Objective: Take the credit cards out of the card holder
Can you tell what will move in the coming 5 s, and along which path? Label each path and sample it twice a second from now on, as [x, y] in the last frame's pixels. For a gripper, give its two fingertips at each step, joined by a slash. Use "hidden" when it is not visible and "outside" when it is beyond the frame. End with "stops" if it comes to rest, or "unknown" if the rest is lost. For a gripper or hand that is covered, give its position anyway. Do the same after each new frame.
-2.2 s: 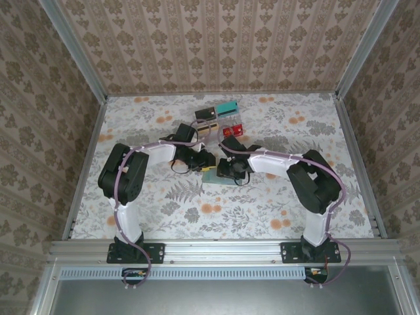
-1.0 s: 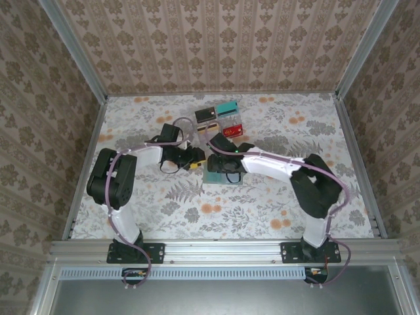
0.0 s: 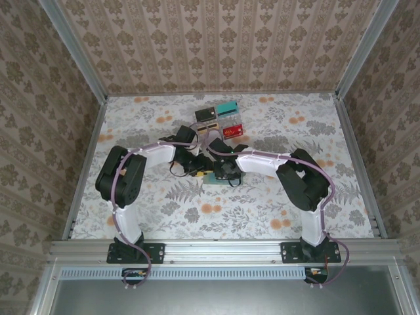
teal credit card: [214, 173] [214, 173] [214, 170] [219, 169] [223, 169] [223, 169] [222, 169] [220, 167] [215, 152] [211, 139] [213, 131]
robot's left gripper: [206, 174]/[212, 171] [208, 173]/[214, 171] [210, 170]/[210, 170] [215, 167]/[220, 165] [216, 166]/[221, 162] [213, 170]/[218, 167] [216, 171]/[220, 169] [214, 166]/[214, 166] [201, 154]/[201, 154] [206, 139]/[206, 139] [207, 132]/[207, 131]
robot's right gripper: [221, 175]/[226, 175] [221, 175]/[226, 175] [220, 173]/[229, 174] [225, 165]/[236, 167] [231, 164]/[239, 166] [225, 169]/[231, 170] [224, 172]/[230, 173] [226, 171]/[231, 172] [223, 148]/[235, 154] [214, 132]/[220, 139] [215, 126]/[215, 127]

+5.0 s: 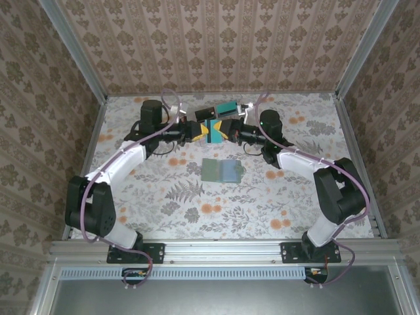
teal credit card: [213, 131] [217, 124] [220, 117] [221, 110] [222, 103] [226, 105] stops
robot's left gripper: [207, 132]/[207, 132] [213, 128]/[217, 122] [214, 121]/[214, 121] [206, 120]/[206, 120] [215, 106]/[215, 106] [219, 104]/[219, 104] [217, 103]/[217, 103] [219, 103]/[219, 103] [220, 107]/[220, 107] [220, 106]/[222, 109] [217, 99]/[222, 106]
robot's right gripper: [214, 127]/[215, 127] [221, 116]/[221, 117] [224, 112]/[224, 113] [235, 122]/[240, 136] [244, 135]/[256, 148] [250, 146]/[264, 158] [253, 149]/[266, 162] stops

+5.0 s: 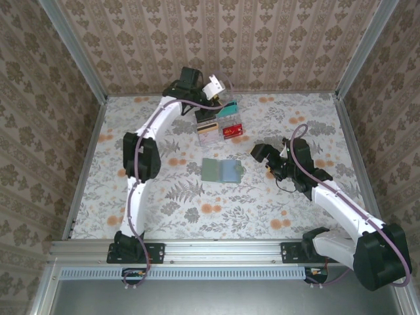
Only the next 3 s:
robot's left gripper: [218, 100]/[222, 107] [175, 91]/[196, 103] [121, 140]/[146, 138] [110, 157]/[133, 151] [124, 151]/[147, 149] stops
robot's right gripper: [252, 152]/[266, 165] [263, 133]/[282, 144] [293, 134]/[318, 143] [291, 144]/[315, 149] [286, 144]/[309, 146] stops

